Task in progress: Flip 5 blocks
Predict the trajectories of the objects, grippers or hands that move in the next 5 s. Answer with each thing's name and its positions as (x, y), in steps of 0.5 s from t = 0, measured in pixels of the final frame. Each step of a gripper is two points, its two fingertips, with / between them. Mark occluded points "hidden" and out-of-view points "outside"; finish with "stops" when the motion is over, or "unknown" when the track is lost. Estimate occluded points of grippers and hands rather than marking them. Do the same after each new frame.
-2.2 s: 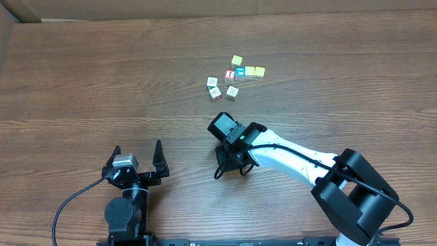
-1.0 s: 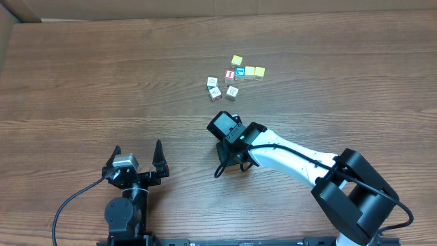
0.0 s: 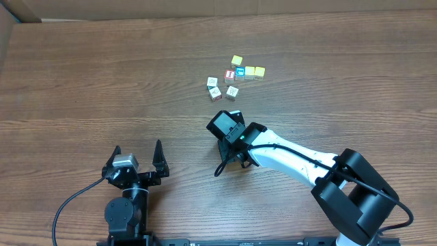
robot's right gripper: (234, 148)/(234, 148) (240, 127)/(240, 127) (259, 129)/(259, 129) (254, 135)/(254, 135) (255, 140)/(255, 140) (256, 143)/(256, 143) (251, 140)/(251, 140) (237, 108)/(257, 109) (237, 85)/(261, 88) (240, 88)/(261, 90) (229, 78)/(246, 81)

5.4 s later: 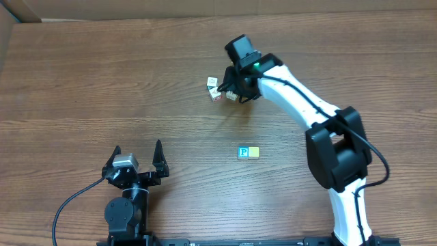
robot's right gripper: (226, 85)/(243, 89) (224, 90)/(241, 93) (227, 84)/(239, 88) (228, 86)/(239, 90) (230, 89)/(241, 93) (231, 91)/(241, 93) (225, 96)/(237, 97) (229, 83)/(252, 87) (228, 90)/(246, 93) (231, 89)/(247, 92) (234, 93)/(247, 94)

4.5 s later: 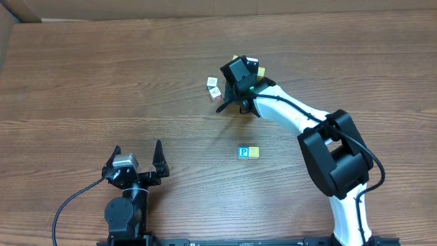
white W block: hidden hidden (241, 98) (241, 98) (240, 99) (240, 100) (235, 108) (227, 134) (223, 149) stops
robot's right gripper: (231, 89)/(247, 92) (234, 93)/(247, 94) (235, 95)/(250, 94) (229, 81)/(245, 80) (233, 97)/(248, 95) (236, 98)/(244, 97) (230, 106)/(238, 105) (222, 132)/(230, 132) (221, 148)/(228, 148) (219, 146)/(235, 145) (222, 127)/(225, 127)

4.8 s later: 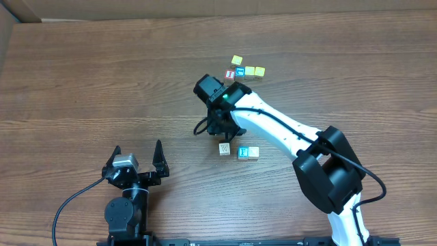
white W block: (225, 149) (225, 149) (225, 149) (225, 149) (225, 150) (225, 150) (225, 151) (229, 152) (232, 152) stops
robot's right gripper: (217, 128)/(231, 129) (222, 136)/(224, 136) (225, 138)/(227, 138) (224, 135)/(225, 135) (230, 141)/(230, 141) (217, 132)/(218, 132) (216, 143)/(216, 143) (222, 148)/(222, 148) stops

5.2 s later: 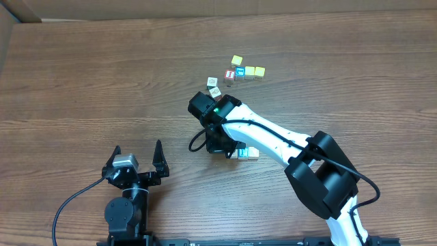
robot's right gripper: (226, 148)/(226, 148) (224, 145)/(225, 145) (238, 124)/(238, 124) (235, 136)/(235, 136) (233, 142)/(233, 142) (234, 144)/(234, 144) (230, 139)/(230, 139) (222, 129)/(233, 128) (211, 85)/(234, 84) (208, 74)/(233, 70) (207, 88)/(228, 83)

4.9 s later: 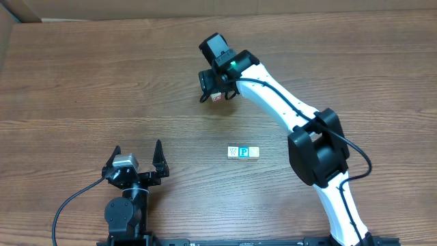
white block with red side: (215, 94) (215, 94) hidden (219, 115) (211, 151) hidden (216, 152) stops
robot's right gripper: (206, 85)/(228, 80) (210, 92)/(226, 88) (215, 97)/(223, 95) (215, 114)/(223, 112) (209, 150)/(217, 148) (210, 151)/(222, 149) (208, 150)/(222, 147) (210, 131)/(215, 131) (215, 139)/(215, 139) (216, 140)/(217, 140) (218, 141)/(219, 141)

